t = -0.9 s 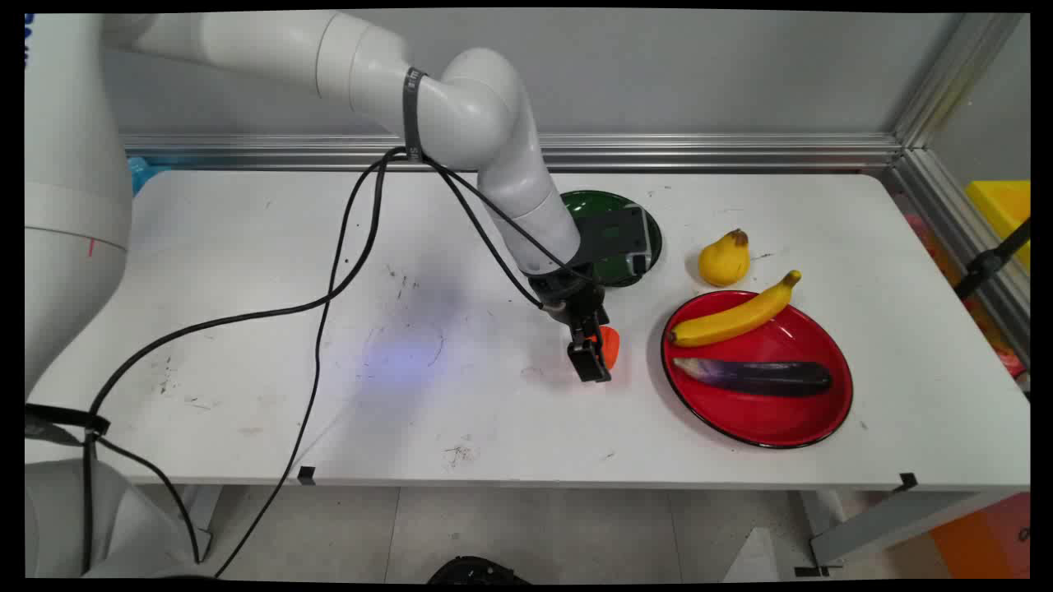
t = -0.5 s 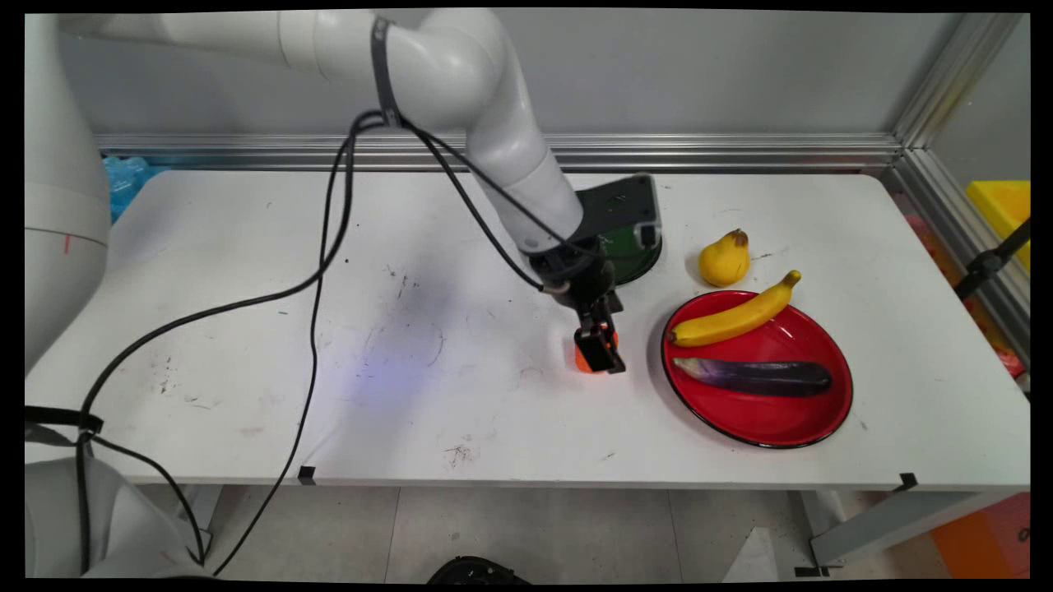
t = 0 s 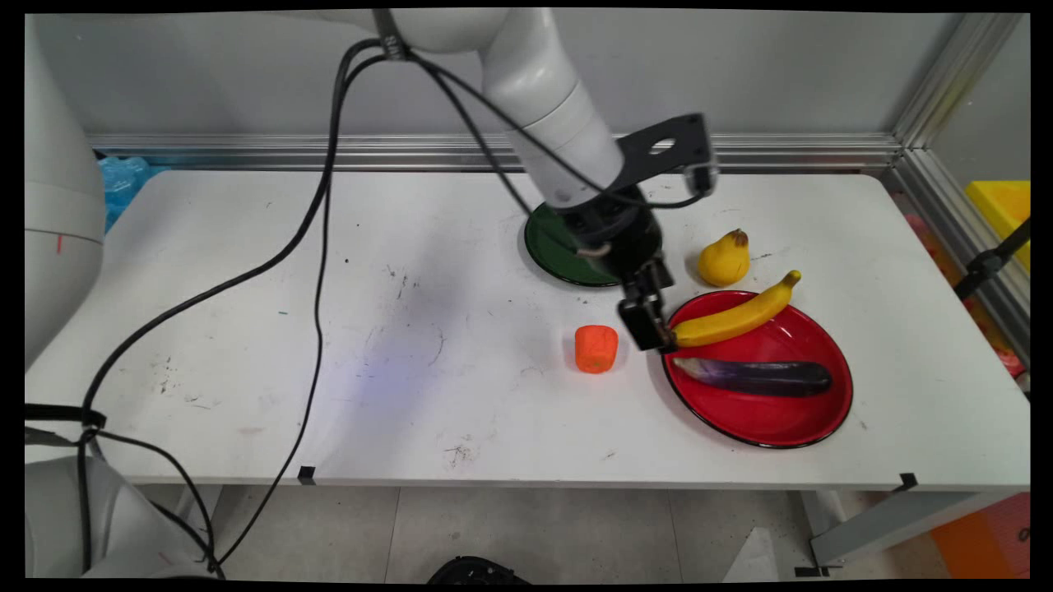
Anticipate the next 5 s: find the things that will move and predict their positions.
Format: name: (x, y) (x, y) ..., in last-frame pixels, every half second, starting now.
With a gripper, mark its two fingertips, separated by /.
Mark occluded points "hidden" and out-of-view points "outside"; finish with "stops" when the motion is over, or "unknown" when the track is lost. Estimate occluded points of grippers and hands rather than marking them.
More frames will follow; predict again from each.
purple eggplant: (757, 377) (757, 377) (757, 377) (757, 377) (757, 378) (769, 368) (741, 341) (666, 338) (599, 353) (581, 374) (588, 396)
robot gripper: (660, 349)/(665, 288) (741, 367)/(734, 304) (768, 388)/(759, 328) (772, 399)/(763, 346) (765, 394)/(761, 360) (775, 382)/(772, 353) (747, 356)/(744, 326) (670, 353)/(670, 323) (597, 369)/(602, 338) (574, 390)/(584, 359) (582, 415)/(595, 377)

